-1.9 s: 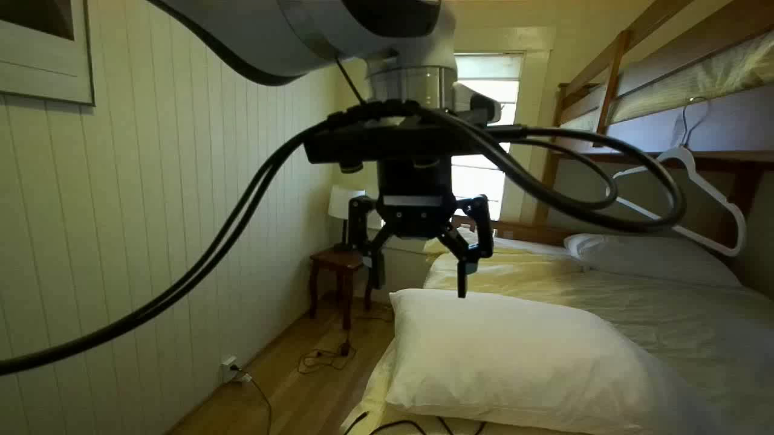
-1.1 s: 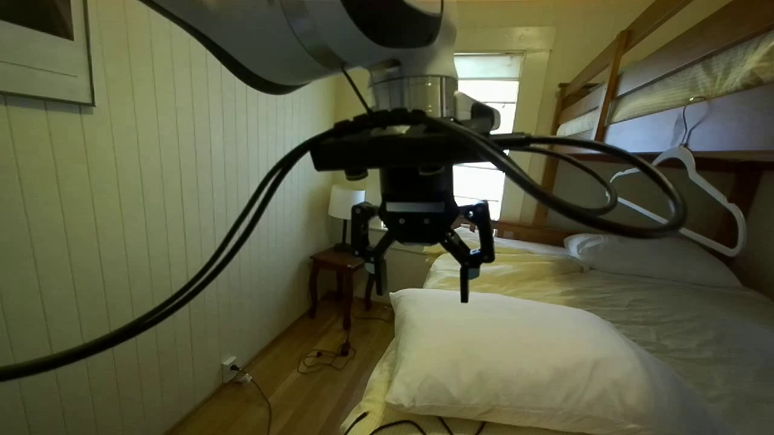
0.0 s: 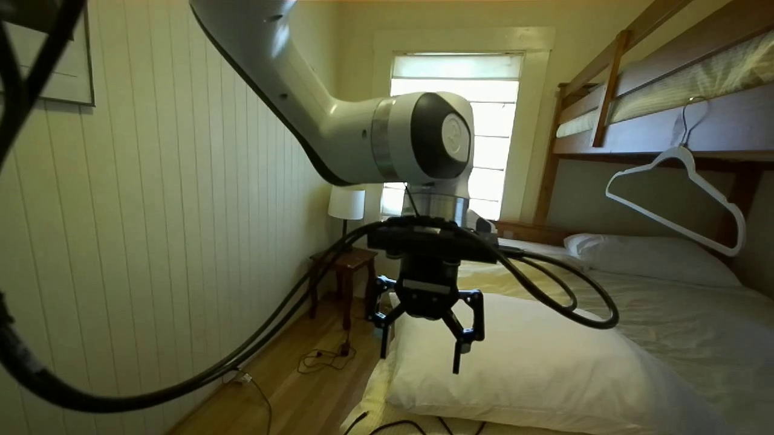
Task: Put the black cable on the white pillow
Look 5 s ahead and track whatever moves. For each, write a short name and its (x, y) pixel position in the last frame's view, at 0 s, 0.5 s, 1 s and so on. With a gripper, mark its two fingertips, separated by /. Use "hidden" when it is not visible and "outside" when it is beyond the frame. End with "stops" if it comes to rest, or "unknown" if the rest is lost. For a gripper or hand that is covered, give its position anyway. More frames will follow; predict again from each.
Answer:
gripper: (457, 370)/(392, 357) (478, 367)/(421, 354) (504, 401)/(452, 386) (511, 431)/(455, 415) outside outside outside outside outside outside outside

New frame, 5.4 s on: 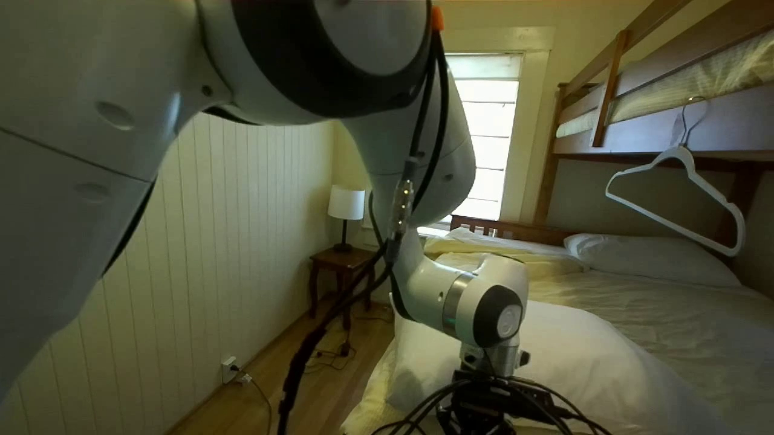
black cable: (421, 433) (443, 424) (451, 424) (456, 416) (487, 372) (540, 280) (557, 264) (546, 267) (532, 272) (528, 282) (526, 294)
gripper: outside (493, 396)/(490, 395) (498, 395)/(495, 394) (500, 393)/(497, 392) (542, 270)/(539, 269) (596, 122)/(593, 122) (604, 99)/(601, 100) (577, 83)/(574, 84) (540, 113)/(538, 113) (542, 118)/(539, 118) (537, 154)/(535, 154)

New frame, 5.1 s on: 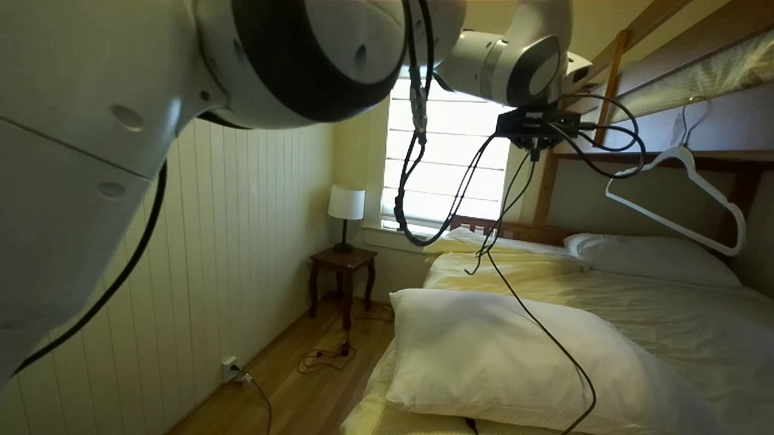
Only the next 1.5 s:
black cable: (526, 296) (532, 307) (544, 331) (549, 340)
gripper: (538, 160)/(535, 160) (548, 180)/(544, 179) (573, 168)/(545, 169) (563, 135)/(514, 142)

